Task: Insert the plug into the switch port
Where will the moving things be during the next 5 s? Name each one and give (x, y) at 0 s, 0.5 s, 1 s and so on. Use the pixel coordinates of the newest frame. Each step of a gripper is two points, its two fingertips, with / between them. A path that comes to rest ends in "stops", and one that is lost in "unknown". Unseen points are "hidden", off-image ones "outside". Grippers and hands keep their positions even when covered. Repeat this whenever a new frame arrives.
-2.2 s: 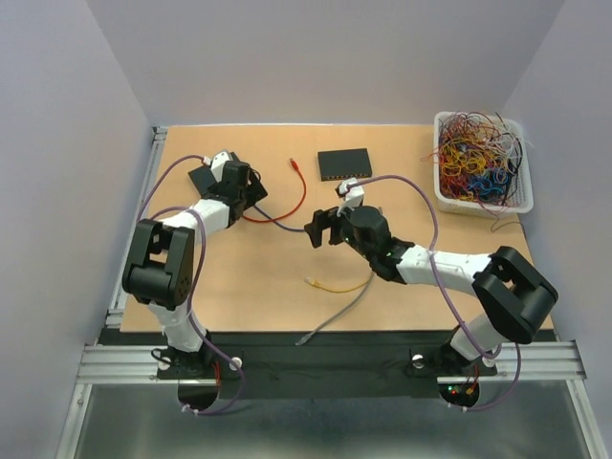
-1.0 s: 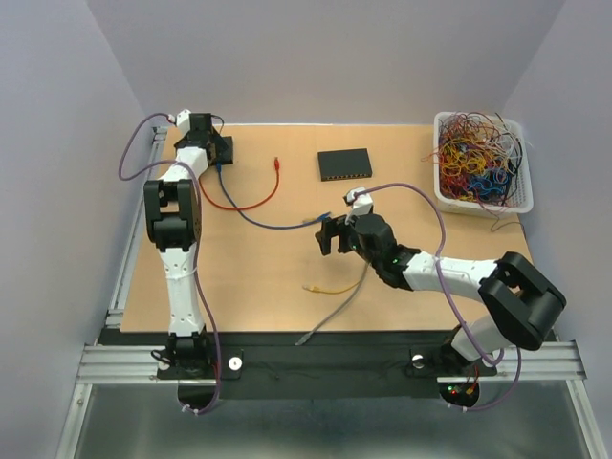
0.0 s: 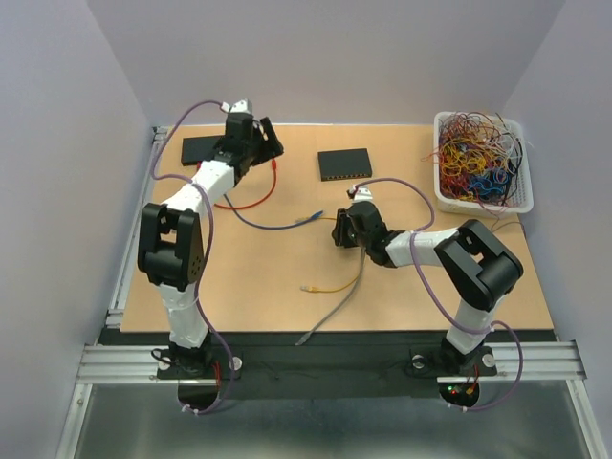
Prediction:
black network switch: (344, 164) (344, 164) (344, 164) (344, 164) (344, 164) (346, 167) (343, 188) (315, 217) (289, 234) (282, 238) (282, 238)
blue ethernet cable: (261, 211) (261, 209) (261, 208) (261, 208) (261, 208) (261, 208) (254, 212) (234, 224) (231, 228) stops
yellow ethernet cable: (339, 256) (362, 240) (382, 245) stops
grey ethernet cable: (345, 285) (356, 283) (368, 287) stops
robot's left gripper: (259, 156)/(280, 148) (249, 219)/(270, 211) (230, 225)/(252, 216) (272, 167)/(291, 159) (303, 159)/(319, 153) (316, 167)/(332, 161) (334, 206)/(351, 202) (296, 251)/(316, 247) (269, 241)/(291, 235) (265, 236)/(287, 230) (265, 237)/(287, 231)
robot's right gripper: (334, 233)/(342, 233) (375, 224)/(379, 226) (395, 230)/(401, 233) (366, 180)/(388, 188) (363, 162)/(383, 171) (357, 160)/(366, 164) (368, 175)/(375, 179) (316, 207)/(325, 207) (293, 225)/(313, 222) (329, 238)/(356, 233) (347, 270)/(371, 263)

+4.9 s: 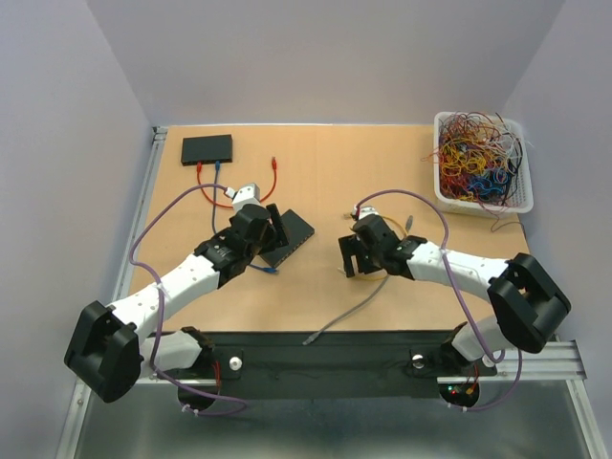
yellow ethernet cable: (382, 248) (382, 248) (376, 252) (369, 256) (362, 260) (357, 257) (353, 252) (350, 250) (349, 250) stops
grey ethernet cable: (371, 288) (371, 288) (366, 289) (361, 290) (355, 291) (354, 289) (352, 288) (351, 288) stops
robot's left gripper: (265, 237)/(287, 231) (266, 236)/(288, 229) (264, 235)/(286, 229) (263, 230)/(285, 224) (263, 219)/(285, 213) (257, 214)/(278, 208) (245, 216)/(264, 207) (253, 219)/(270, 211) (257, 221)/(275, 213) stops
robot's right gripper: (346, 268)/(371, 261) (346, 279)/(364, 272) (350, 273)/(350, 273) (335, 273)/(335, 272) (321, 285)/(321, 284) (315, 283)/(316, 282) (311, 267)/(312, 267) (305, 268)/(305, 268) (299, 267)/(300, 266) (298, 263)/(299, 263) (296, 262)/(297, 261)

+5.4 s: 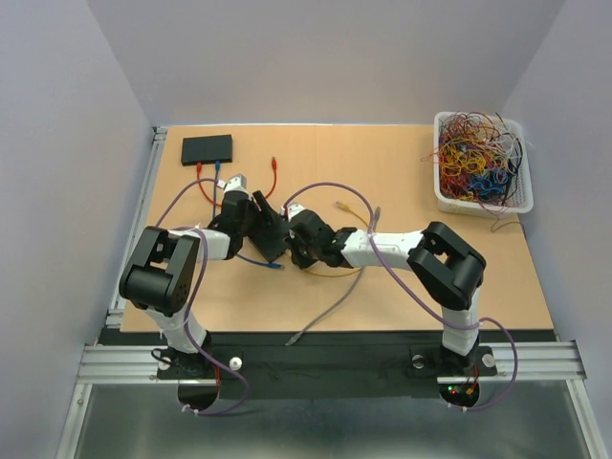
black network switch: (274, 234) (275, 235) (275, 235) (273, 238) (273, 232) (281, 245) stops
yellow ethernet cable: (344, 247) (344, 247) (343, 248) (343, 248) (320, 246) (337, 245) stops
grey ethernet cable: (345, 285) (345, 285) (345, 285) (343, 285) (318, 282) (318, 282) (318, 282) (318, 282) (318, 281) (318, 280) (319, 275)
robot's left gripper: (261, 222)/(277, 215) (261, 224)/(277, 217) (261, 226)/(278, 220) (270, 221)/(288, 218) (295, 225)/(311, 224) (297, 231)/(313, 229) (283, 237)/(301, 233) (265, 234)/(285, 230) (260, 234)/(280, 229) stops
robot's right gripper: (295, 258)/(296, 258) (296, 258)/(297, 257) (296, 255)/(297, 255) (287, 263)/(288, 262) (272, 256)/(272, 255) (299, 262)/(302, 259) (308, 238)/(333, 224) (332, 231)/(354, 227) (325, 238)/(344, 234) (334, 219)/(343, 219) (327, 222)/(328, 222)

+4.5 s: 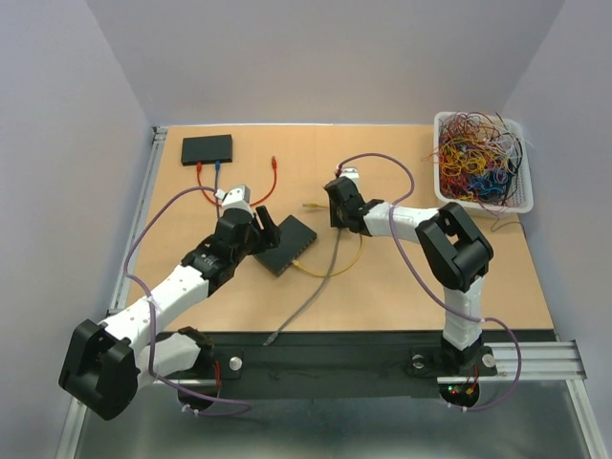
grey ethernet cable: (318, 280) (319, 275) (328, 270) (340, 272) (344, 279) (347, 287) stops
robot's left gripper: (259, 235)/(279, 230) (258, 236)/(278, 231) (257, 237)/(277, 232) (259, 231)/(279, 227) (262, 218)/(283, 213) (258, 202)/(278, 198) (268, 206)/(286, 209) (287, 211)/(300, 218) (296, 213)/(305, 218) (301, 215)/(305, 218) (303, 217)/(305, 218)
robot's right gripper: (334, 219)/(343, 219) (327, 222)/(328, 222) (334, 193)/(334, 193) (324, 204)/(324, 204) (315, 183)/(315, 183) (322, 231)/(323, 231) (320, 241)/(320, 241) stops

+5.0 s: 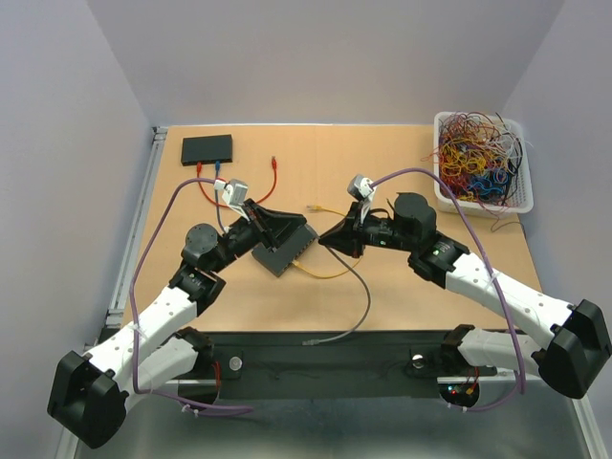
robot's left gripper: (303, 216)/(304, 217) (304, 224)/(305, 226) (300, 234)/(301, 237) (302, 236)/(303, 239) (305, 236)/(306, 239) (307, 235)/(307, 238) (308, 235)/(308, 237) (300, 222)/(309, 243) (271, 202)/(287, 222) (265, 193)/(283, 205) (272, 190)/(292, 196)
robot's right gripper: (317, 241)/(317, 241) (319, 244)/(321, 234) (320, 258)/(319, 247) (316, 257)/(314, 247) (313, 251)/(312, 246) (312, 252)/(311, 246) (311, 251)/(311, 248) (313, 251)/(312, 249) (314, 252)/(313, 250) (315, 240)/(316, 237) (310, 244)/(311, 242)

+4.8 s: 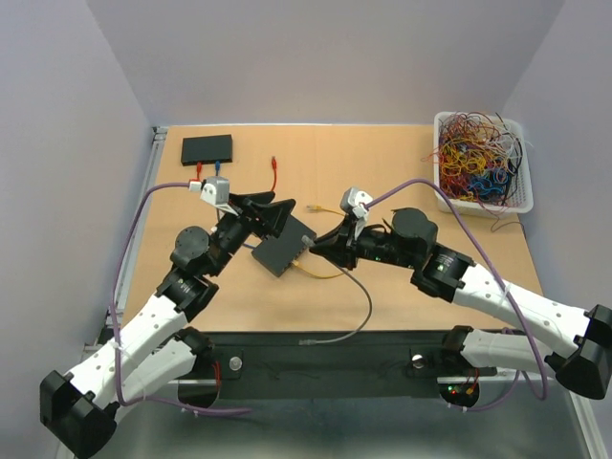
robot's left gripper: (273, 192)/(293, 199) (268, 188)/(290, 190) (271, 199)/(298, 196) (273, 218)/(292, 214) (277, 223)/(295, 219) (279, 222)/(296, 220) (275, 223)/(292, 220) (273, 225)/(290, 222) (278, 223)/(294, 223) stops
robot's right gripper: (310, 244)/(311, 242) (311, 234)/(312, 232) (324, 233)/(326, 232) (321, 254)/(323, 253) (317, 261)/(318, 260) (309, 256)/(310, 255) (307, 257)/(308, 256) (305, 256)/(306, 255) (308, 253)/(309, 252) stops

